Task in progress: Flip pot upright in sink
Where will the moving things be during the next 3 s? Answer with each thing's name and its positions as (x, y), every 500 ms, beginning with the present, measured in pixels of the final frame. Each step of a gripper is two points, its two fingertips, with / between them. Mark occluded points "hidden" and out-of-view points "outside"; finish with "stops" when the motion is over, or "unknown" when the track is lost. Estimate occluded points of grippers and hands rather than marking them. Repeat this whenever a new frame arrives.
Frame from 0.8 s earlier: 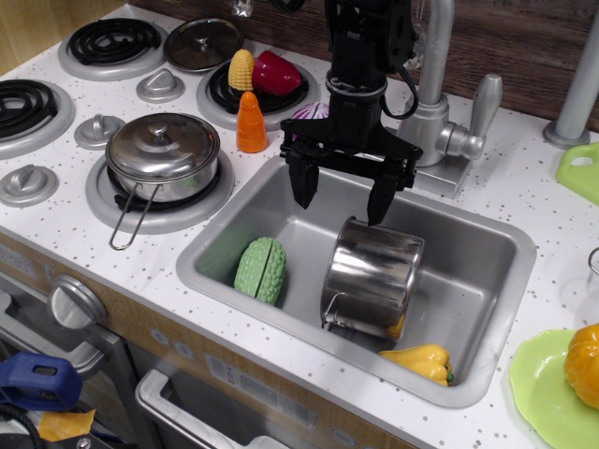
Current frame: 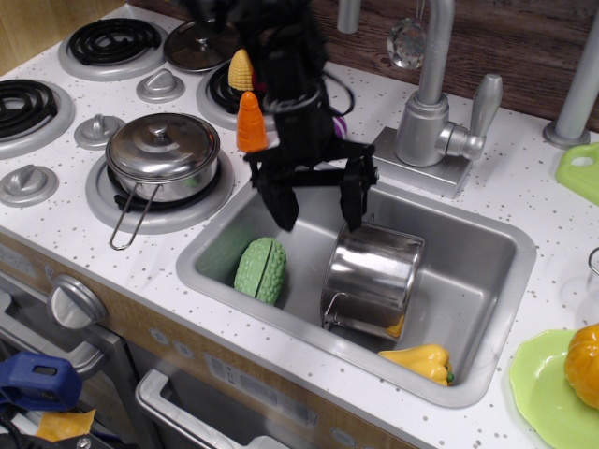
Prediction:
stainless steel pot: (372, 279) (372, 279) (375, 280) (383, 282) (391, 284) (372, 283) (360, 282)
black robot gripper: (287, 230)/(353, 230) (311, 246)/(369, 232) (335, 257)/(385, 237) (360, 262)/(402, 247) (386, 267)/(418, 256) (386, 271)/(412, 264) (386, 273)/(408, 268)

